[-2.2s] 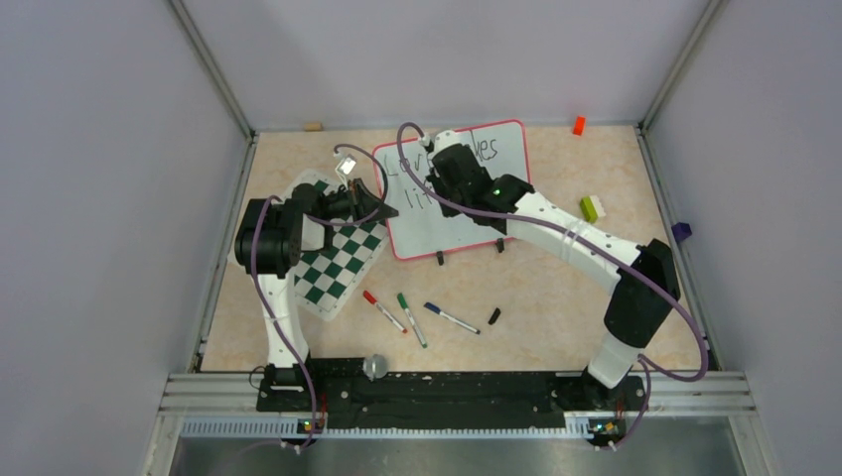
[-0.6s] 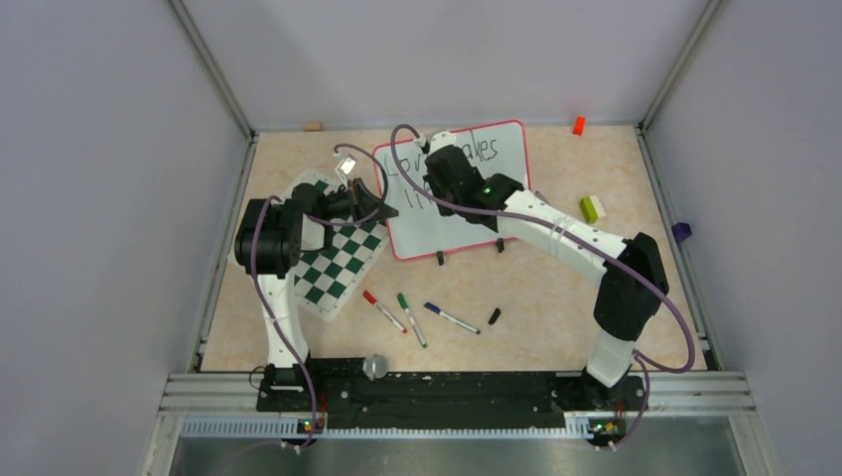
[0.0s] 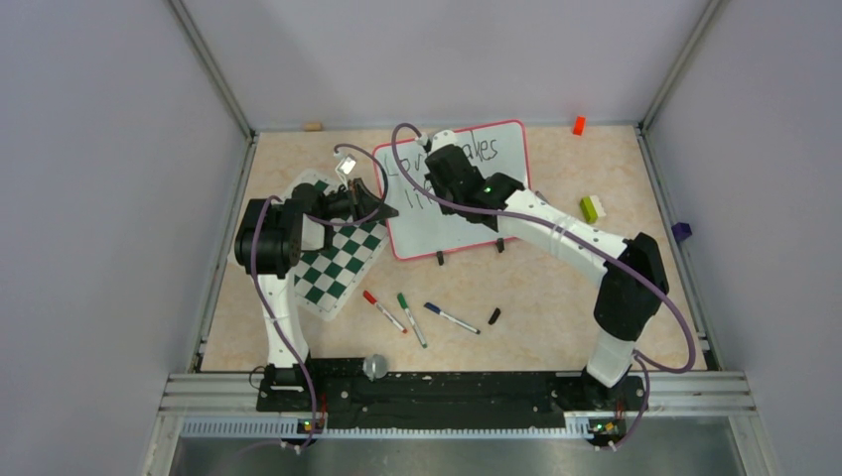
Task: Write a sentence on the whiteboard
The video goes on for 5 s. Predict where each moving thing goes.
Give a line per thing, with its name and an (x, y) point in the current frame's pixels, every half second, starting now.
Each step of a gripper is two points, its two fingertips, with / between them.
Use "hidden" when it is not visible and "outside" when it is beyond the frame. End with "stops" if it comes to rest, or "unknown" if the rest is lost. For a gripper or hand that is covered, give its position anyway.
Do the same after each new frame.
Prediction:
black whiteboard marker: (430, 179) (430, 176) (429, 175) (430, 181) (431, 184) (436, 190) (441, 197) (453, 189) (456, 178) stops
robot's right gripper: (448, 196)/(450, 195) (449, 192)/(451, 191) (445, 192)/(447, 191) (445, 200)/(448, 199) (451, 203)/(453, 201) (457, 198)/(459, 197) (456, 215)/(458, 213) (464, 205)/(466, 204) (468, 195)/(470, 195) stops

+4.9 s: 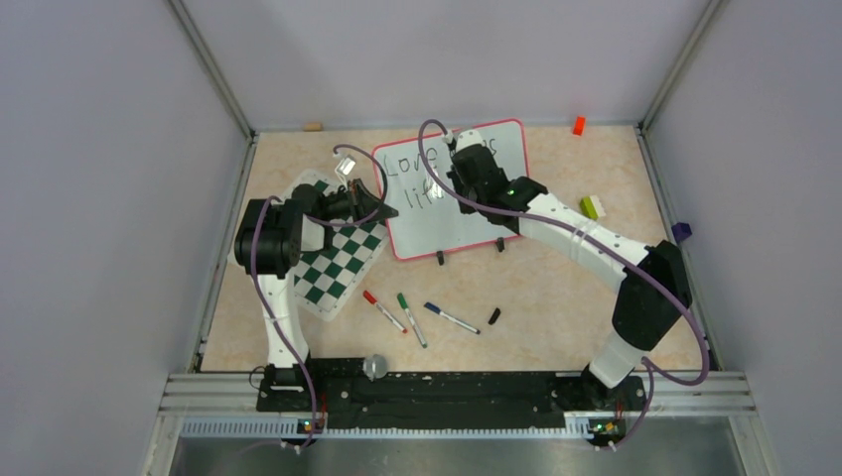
black whiteboard marker: (453, 176) (453, 175) (454, 177) (458, 183) (455, 174) (457, 172) (461, 168) (465, 165) stops
robot's right gripper: (465, 195)/(468, 194) (466, 193)/(469, 192) (467, 195)/(470, 194) (472, 206)/(474, 205) (468, 194)/(470, 193) (469, 193)/(472, 192) (476, 189)/(478, 188) (478, 180)/(481, 179) stops

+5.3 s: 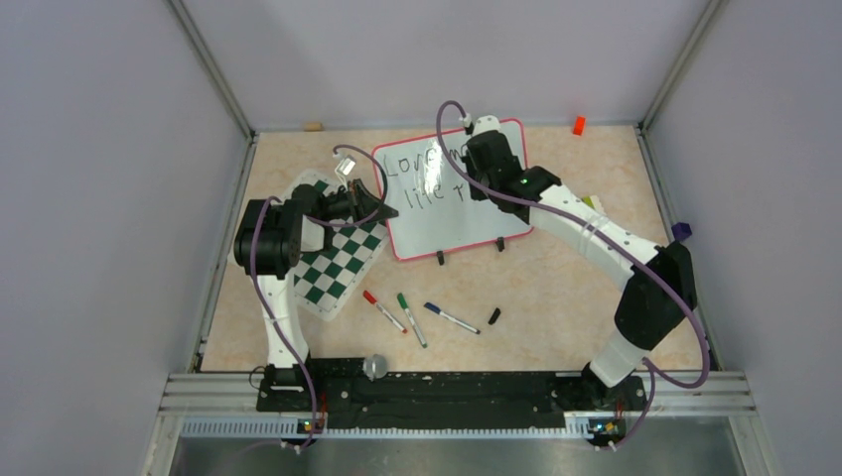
robot's right gripper: (477, 182)/(479, 181) (480, 189)/(482, 188) (478, 188)/(480, 187) (476, 186)/(478, 186) (481, 199)/(483, 199) (482, 185)/(484, 184) (489, 183)/(492, 182) (488, 183)/(491, 182) (488, 185)/(490, 185) (485, 183)/(487, 183) (485, 197)/(488, 196)

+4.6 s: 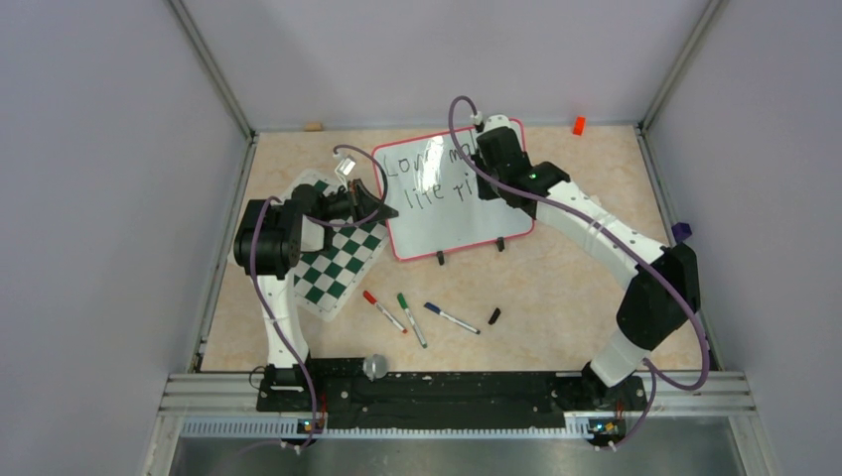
black whiteboard marker: (476, 159) (479, 171) (482, 162) (493, 149) (492, 143) (491, 147) (491, 152) (496, 166) stops
robot's right gripper: (484, 184)/(486, 183) (487, 198)/(490, 198) (490, 186)/(492, 186) (499, 169)/(502, 168) (494, 165)/(497, 165) (494, 174)/(496, 173) (494, 176)/(496, 176) (499, 200)/(502, 200) (497, 192)/(500, 192) (497, 184)/(499, 184) (498, 185)/(501, 184)

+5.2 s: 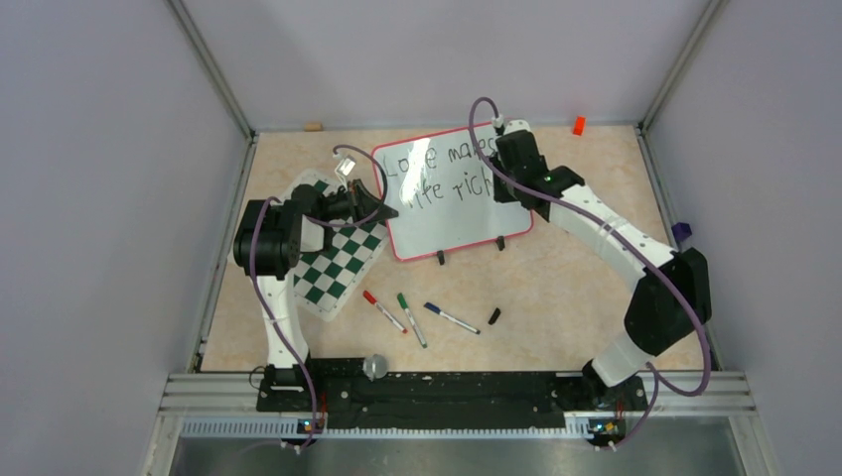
black whiteboard marker: (496, 162) (502, 170) (518, 171) (519, 170) (521, 170) (522, 168) (521, 162) (526, 165) (530, 169) (539, 186) (549, 210)
robot's left gripper: (398, 212)/(398, 212) (398, 212)/(398, 212) (398, 212)/(398, 213) (397, 214)/(397, 228) (393, 216)/(395, 233) (369, 207)/(380, 221) (367, 211)/(389, 221) (338, 246)/(374, 247) (329, 278)/(364, 267) (345, 271)/(380, 266) (408, 253)/(441, 262)
robot's right gripper: (500, 188)/(502, 188) (503, 196)/(505, 195) (516, 170)/(519, 170) (515, 170)/(518, 170) (518, 171)/(521, 171) (519, 164)/(522, 164) (518, 161)/(520, 161) (521, 160)/(523, 160) (530, 168)/(533, 167) (534, 182)/(537, 182) (550, 209)/(552, 209)

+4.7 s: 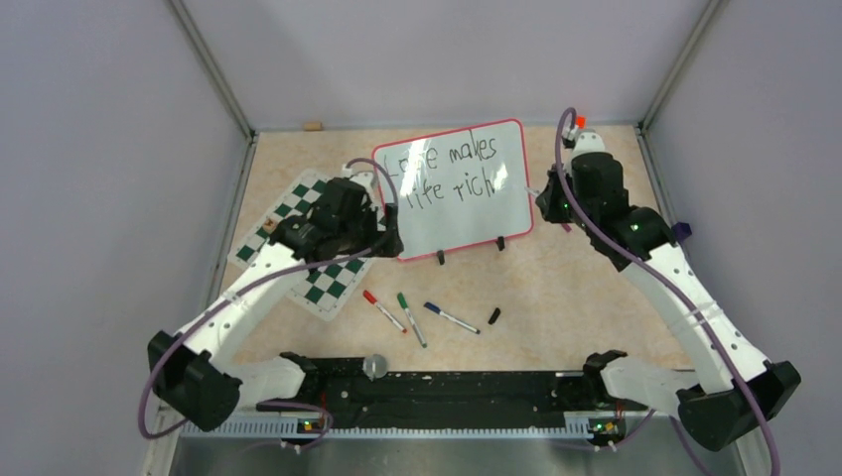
black whiteboard marker: (545, 199) (554, 220) (577, 240) (605, 248) (617, 247) (609, 249) (582, 258) (540, 236) (510, 219) (502, 214) (498, 210)
black marker cap: (495, 316) (495, 316) hidden (495, 316) (495, 316) (492, 305) (485, 277) (474, 228) (466, 195) stops
robot's left gripper: (368, 247)/(401, 248) (424, 257)/(455, 272) (464, 290)/(490, 307) (488, 304)/(512, 318) (490, 300)/(508, 309) (492, 311)/(498, 314) (490, 300)/(490, 300) (467, 209)/(467, 209) (459, 188)/(459, 188) stops
robot's right gripper: (542, 198)/(545, 198) (553, 216)/(556, 217) (571, 239)/(574, 240) (614, 246)/(616, 248) (618, 246)/(621, 247) (620, 246)/(623, 247) (599, 260)/(601, 261) (536, 236)/(538, 237) (514, 219)/(516, 219) (506, 215)/(508, 215) (501, 210)/(503, 210)

